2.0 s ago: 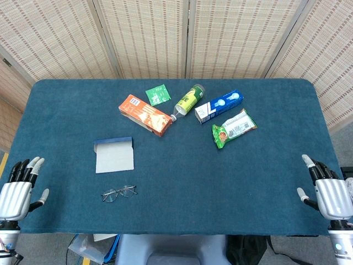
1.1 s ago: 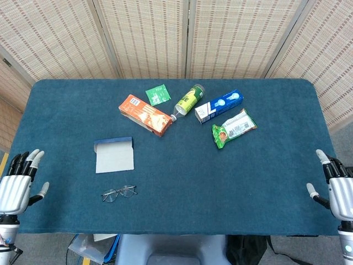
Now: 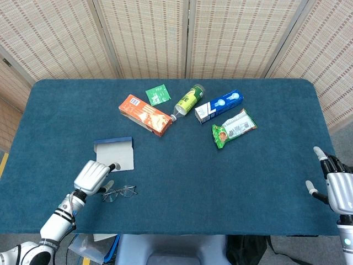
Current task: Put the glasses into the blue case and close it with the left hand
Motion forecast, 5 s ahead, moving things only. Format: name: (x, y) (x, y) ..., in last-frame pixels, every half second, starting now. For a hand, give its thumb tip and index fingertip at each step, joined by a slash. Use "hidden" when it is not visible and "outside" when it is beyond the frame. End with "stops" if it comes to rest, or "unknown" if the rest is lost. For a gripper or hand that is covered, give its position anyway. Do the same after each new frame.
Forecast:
thin wire-frame glasses: (119, 194) (119, 194) (119, 194) (119, 194) (115, 192) (110, 190) (110, 190) (111, 189) (111, 189) (114, 179) (119, 163)
left robot hand: (113, 182)/(119, 168) (125, 192)/(132, 176) (122, 195)/(132, 180) (121, 198)/(133, 178) (113, 195)/(124, 173) (109, 190)/(115, 175) (109, 190)/(113, 178) (111, 188)/(114, 181) (111, 188)/(114, 181) (113, 179)/(115, 173) (119, 165)/(120, 158)
right robot hand: (307, 181)/(315, 147) (309, 183)/(317, 149) (311, 184)/(318, 150) (311, 185)/(319, 151) (311, 185)/(319, 151) (310, 185)/(318, 152) (311, 186)/(319, 152) (312, 186)/(320, 152) stops

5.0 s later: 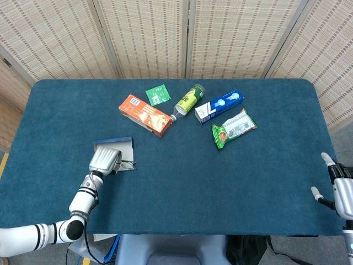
thin wire-frame glasses: (119, 163) (116, 157) (114, 153) (114, 152) (114, 151) (115, 151) (114, 150) (112, 148) stops
left robot hand: (119, 165)/(120, 158) (115, 159)/(117, 152) (113, 155)/(116, 148) (113, 154)/(115, 146) (115, 154)/(119, 133) (119, 154)/(125, 127) (119, 151)/(125, 125) (114, 148)/(119, 121) (111, 145)/(115, 117) (110, 149)/(113, 120) (103, 157)/(106, 127)

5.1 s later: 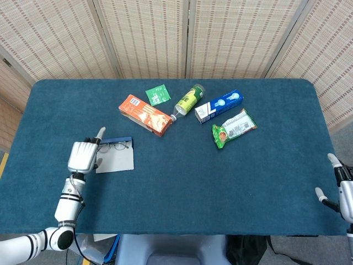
thin wire-frame glasses: (112, 147) (112, 147) (112, 147) (112, 147) (112, 147) (112, 146) (113, 142) (114, 138) stops
blue glasses case with grey lining: (114, 155) (114, 155) (114, 155) (114, 155) (114, 155) (114, 154) (115, 151) (116, 145) (117, 139) stops
left robot hand: (101, 159)/(104, 128) (110, 170)/(117, 141) (113, 174)/(121, 146) (110, 174)/(117, 147) (108, 174)/(115, 146) (109, 172)/(115, 144) (107, 168)/(113, 141) (109, 161)/(112, 138) (111, 152)/(112, 133) (112, 149)/(112, 135) (112, 150)/(112, 137)

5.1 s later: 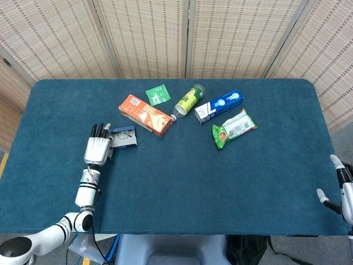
thin wire-frame glasses: (115, 136) (113, 140) (105, 154) (98, 160) (98, 159) hidden hidden hidden hidden hidden hidden
blue glasses case with grey lining: (117, 138) (115, 143) (106, 156) (100, 161) (100, 158) stops
left robot hand: (111, 150)/(111, 137) (108, 155)/(108, 143) (93, 166)/(95, 154) (86, 167)/(88, 155) (88, 157)/(90, 146) (88, 151)/(91, 135) (87, 149)/(91, 123) (90, 166)/(98, 140) (93, 165)/(99, 142) (94, 164)/(97, 142) (83, 163)/(82, 133)
right robot hand: (318, 189)/(332, 156) (316, 189)/(329, 155) (311, 189)/(323, 154) (310, 189)/(321, 155) (310, 190)/(322, 156) (311, 191)/(324, 157) (312, 191)/(324, 157) (312, 192)/(324, 157) (313, 191)/(326, 157) (313, 190)/(326, 156) (312, 189)/(323, 155)

